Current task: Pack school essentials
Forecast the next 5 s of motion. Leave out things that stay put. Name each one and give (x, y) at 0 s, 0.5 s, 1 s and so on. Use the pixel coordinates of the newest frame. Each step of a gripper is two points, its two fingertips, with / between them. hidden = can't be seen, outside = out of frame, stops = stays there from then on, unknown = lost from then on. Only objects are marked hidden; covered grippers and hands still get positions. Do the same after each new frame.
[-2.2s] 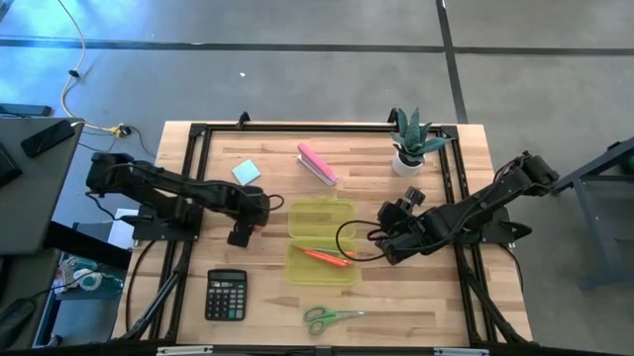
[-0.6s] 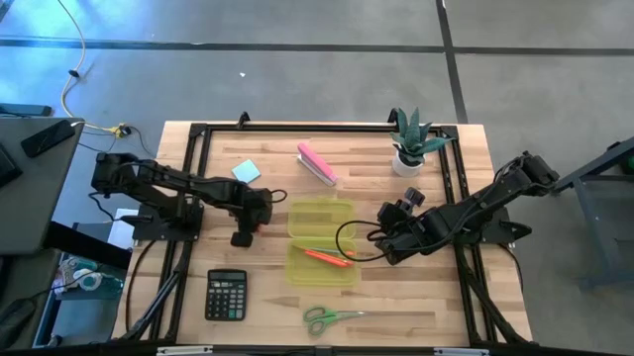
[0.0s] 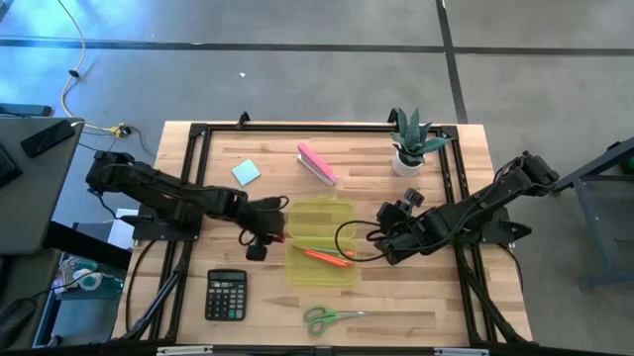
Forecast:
small red pencil sharpener: (277, 237) (288, 253) (296, 255) stops
robot's left gripper: (283, 237)/(282, 241) (295, 251)/(294, 256) (301, 252)/(300, 257) (299, 245)/(296, 258) (288, 233)/(285, 246) (270, 211)/(268, 225) (269, 220)/(268, 233) (266, 222)/(265, 235) stops
robot's right gripper: (379, 216)/(384, 207) (377, 216)/(383, 208) (377, 216)/(382, 208) (375, 217)/(381, 209) (365, 243)/(369, 234) (355, 277)/(355, 266) (342, 299)/(341, 287) (330, 301)/(328, 290) (323, 310)/(320, 299) (320, 321)/(316, 311) (320, 325)/(316, 315)

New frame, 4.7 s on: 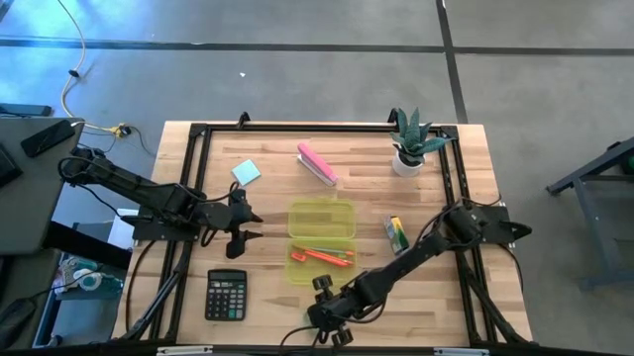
robot's right gripper: (319, 322)/(316, 312) (319, 323)/(316, 314) (320, 322)/(316, 312) (320, 316)/(319, 312) (322, 318)/(320, 314) (315, 316)/(314, 312) (312, 299)/(312, 298) (339, 312)/(335, 302) (342, 310)/(338, 300) (338, 310)/(334, 300) (336, 311)/(332, 301)

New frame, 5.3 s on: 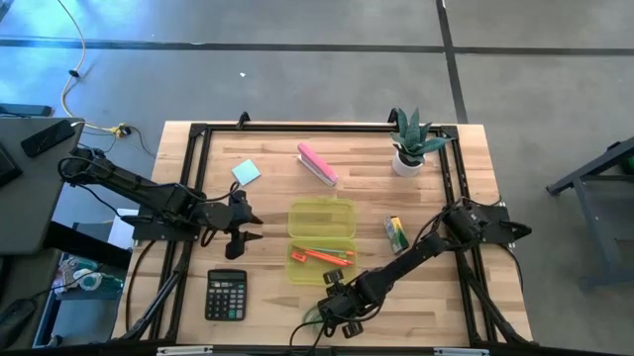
green-handled scissors: (327, 313) (325, 313) (322, 311) (312, 294) (308, 270) (313, 262) stops
robot's left gripper: (262, 224)/(262, 237) (262, 224)/(262, 237) (262, 224)/(262, 237) (262, 224)/(262, 237) (262, 224)/(262, 237) (262, 224)/(262, 237) (262, 224)/(262, 237) (263, 213)/(265, 226) (259, 211)/(261, 225) (257, 192)/(262, 206) (255, 180)/(261, 194)
robot's right gripper: (334, 312)/(331, 301) (334, 310)/(332, 304) (334, 309)/(332, 303) (322, 300)/(320, 294) (317, 259)/(317, 253) (322, 261)/(322, 255) (322, 263)/(322, 251) (324, 255)/(325, 243) (327, 253)/(328, 241) (327, 246)/(328, 233) (337, 219)/(339, 206)

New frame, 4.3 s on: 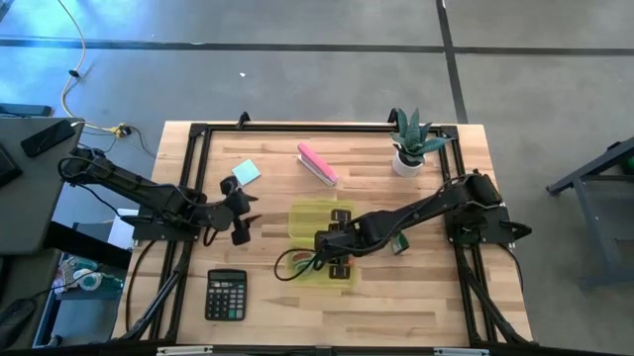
yellow and green crayon box: (396, 234) (396, 234) (396, 234) (396, 234) (396, 234) (396, 234) (396, 234) (392, 235) (387, 236) (382, 237) (364, 246)
robot's left gripper: (259, 200)/(262, 214) (254, 181)/(261, 195) (258, 189)/(262, 204) (259, 195)/(263, 210) (255, 185)/(262, 206) (251, 177)/(262, 197) stops
robot's right gripper: (327, 251)/(328, 239) (330, 227)/(331, 215) (361, 214)/(365, 202) (379, 215)/(385, 205) (390, 219)/(397, 210) (395, 226)/(406, 215) (392, 233)/(403, 225) (391, 237)/(400, 230) (392, 236)/(396, 233) (382, 239)/(385, 236) (356, 243)/(358, 238)

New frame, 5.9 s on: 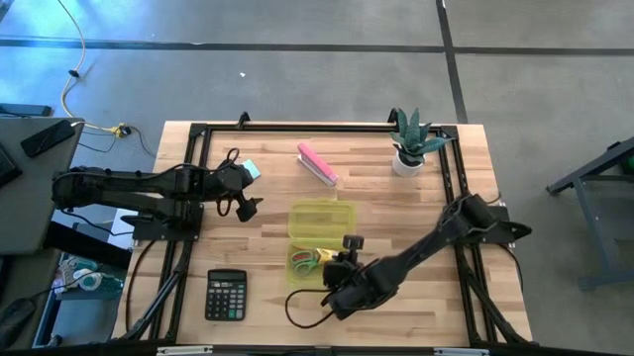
robot's right gripper: (333, 262)/(334, 256) (332, 259)/(332, 254) (333, 258)/(333, 253) (334, 264)/(334, 253) (335, 267)/(336, 255) (336, 276)/(336, 263) (329, 267)/(332, 253) (333, 265)/(335, 251) (337, 244)/(339, 232) (347, 204)/(350, 193) (360, 175)/(363, 169)

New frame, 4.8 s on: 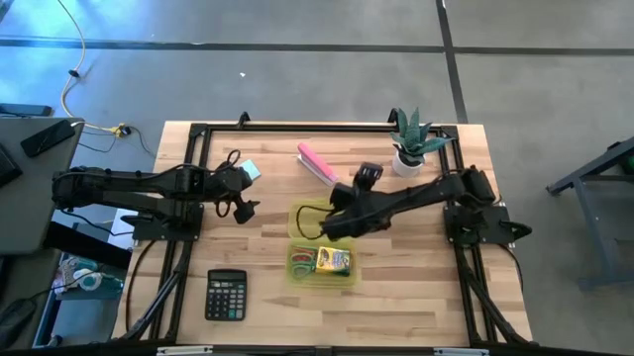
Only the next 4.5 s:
robot's left gripper: (249, 182)/(259, 202) (249, 183)/(258, 202) (248, 183)/(258, 202) (248, 183)/(258, 202) (248, 183)/(258, 202) (248, 183)/(258, 202) (248, 183)/(258, 202) (246, 178)/(258, 196) (242, 170)/(257, 186) (235, 161)/(250, 175)
robot's right gripper: (356, 180)/(359, 172) (372, 171)/(373, 168) (391, 184)/(391, 184) (394, 188)/(394, 188) (397, 194)/(397, 194) (396, 202)/(396, 202) (396, 208)/(396, 208) stops

